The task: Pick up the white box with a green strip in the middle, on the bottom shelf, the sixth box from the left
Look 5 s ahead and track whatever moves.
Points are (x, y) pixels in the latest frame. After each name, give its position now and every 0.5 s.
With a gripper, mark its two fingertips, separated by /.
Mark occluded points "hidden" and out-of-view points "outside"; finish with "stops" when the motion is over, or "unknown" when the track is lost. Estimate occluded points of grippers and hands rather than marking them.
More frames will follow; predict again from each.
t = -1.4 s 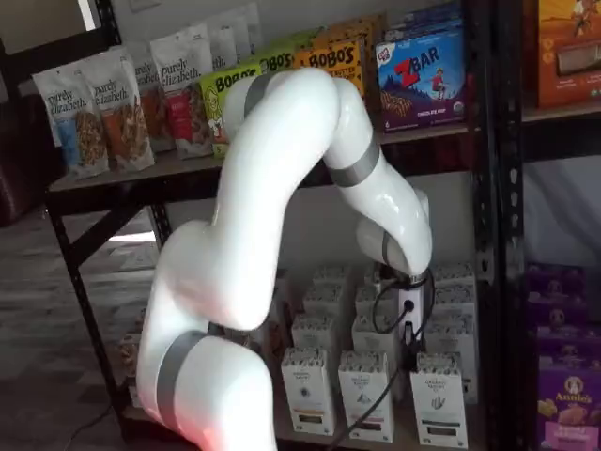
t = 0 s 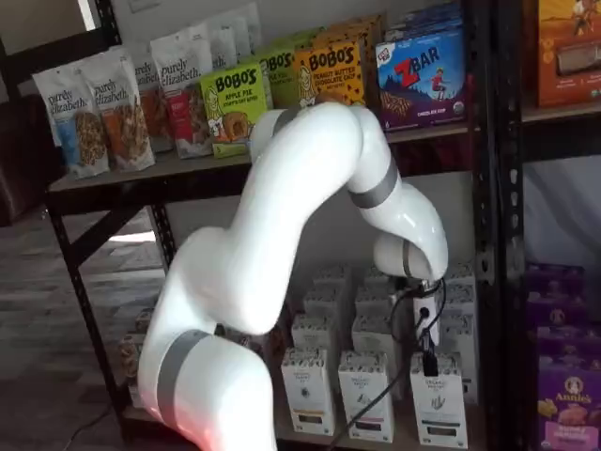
white box with green strip: (439, 400) (439, 400) (439, 400) (439, 400) (439, 400) (439, 401) (436, 403) (431, 407) (419, 412) (409, 411) (407, 405)
gripper: (431, 370)/(431, 339) (435, 372)/(435, 342) (436, 378)/(436, 348) (437, 385)/(437, 356) (437, 388)/(437, 362) (439, 390)/(439, 366) (435, 388)/(435, 370) (430, 390)/(430, 372) (416, 398)/(417, 378) (404, 395)/(405, 374) (402, 382)/(404, 361)

